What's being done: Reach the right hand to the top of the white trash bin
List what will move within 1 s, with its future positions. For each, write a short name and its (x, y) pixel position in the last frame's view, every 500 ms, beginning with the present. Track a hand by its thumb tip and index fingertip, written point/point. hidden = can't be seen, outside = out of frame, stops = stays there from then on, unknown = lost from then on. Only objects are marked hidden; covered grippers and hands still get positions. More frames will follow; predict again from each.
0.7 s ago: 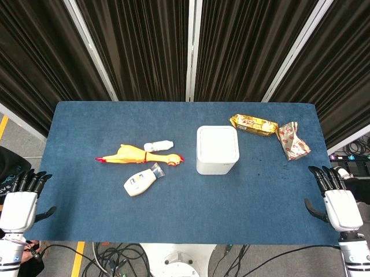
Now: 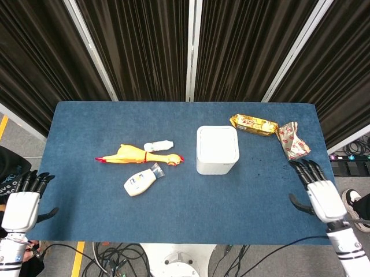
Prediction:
right robot hand: (290, 194)/(289, 161) (242, 174)/(233, 149) (221, 167)/(210, 150)

